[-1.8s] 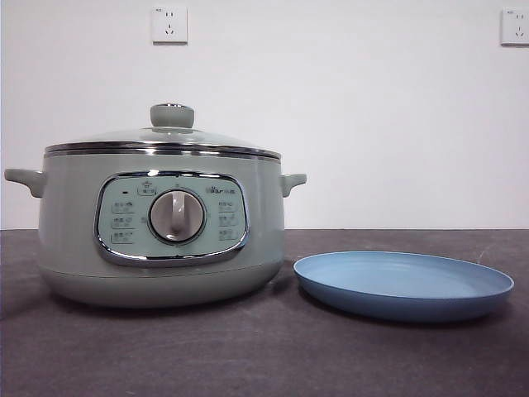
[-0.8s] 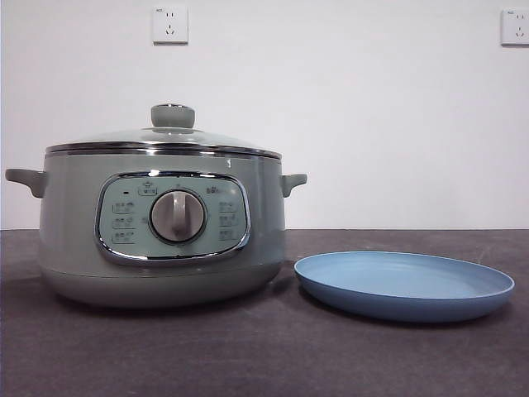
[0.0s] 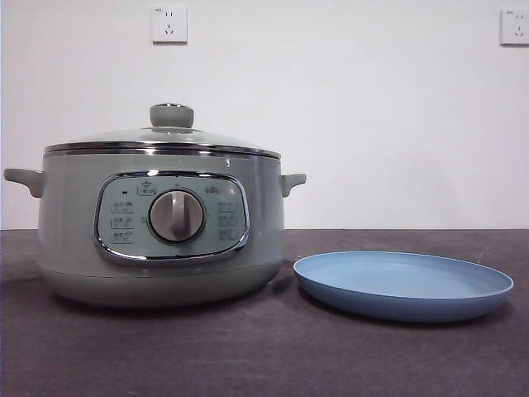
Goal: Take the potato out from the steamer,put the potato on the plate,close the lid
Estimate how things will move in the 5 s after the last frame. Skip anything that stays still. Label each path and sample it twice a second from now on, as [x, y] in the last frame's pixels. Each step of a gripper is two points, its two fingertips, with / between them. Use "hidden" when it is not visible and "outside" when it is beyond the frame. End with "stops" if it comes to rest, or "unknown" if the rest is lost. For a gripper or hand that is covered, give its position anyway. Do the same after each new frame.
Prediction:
glass lid with grey knob: [164, 137] [164, 137] [164, 137] [164, 137] [164, 137] [163, 137] [166, 104] [174, 51] hidden hidden hidden
left gripper: outside outside [113, 14]/[145, 0] [150, 92]/[188, 73] [153, 125]/[203, 117] [154, 125]/[198, 122] [156, 86]/[198, 86] [157, 22]/[201, 25] outside outside outside

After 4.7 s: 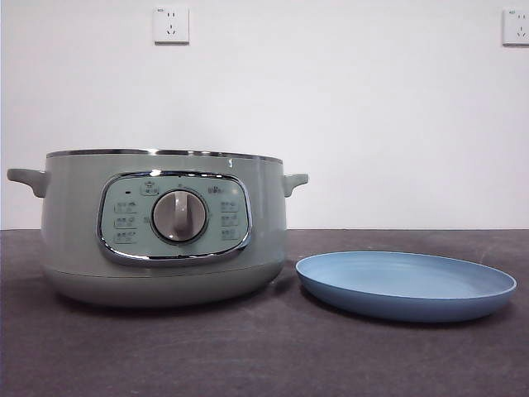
orange-brown potato: hidden hidden hidden hidden hidden hidden [422, 25] [421, 131] [420, 248] [426, 265] [427, 265]
right gripper: outside [189, 20]/[240, 53] [156, 120]/[224, 137] [153, 179]/[213, 188] [173, 147]/[226, 147] outside [394, 30]/[446, 18] [393, 135]/[445, 123] [391, 250]/[444, 239] [388, 268]/[449, 258] [387, 192]/[449, 194]

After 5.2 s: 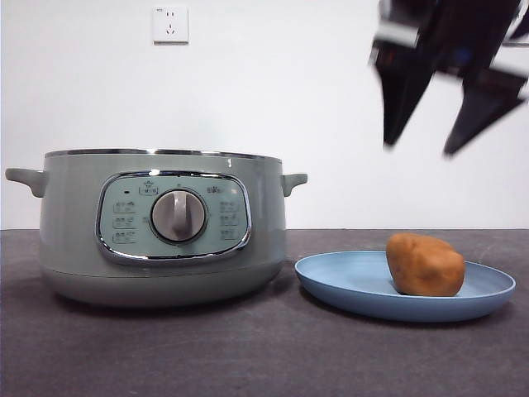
glass lid with grey knob: hidden [154, 1] [165, 27] [170, 114] [165, 134] stops
left gripper: outside outside outside [167, 91]/[207, 92] [160, 120]/[199, 119] [158, 122]/[203, 120] [146, 10]/[187, 0] outside outside outside outside

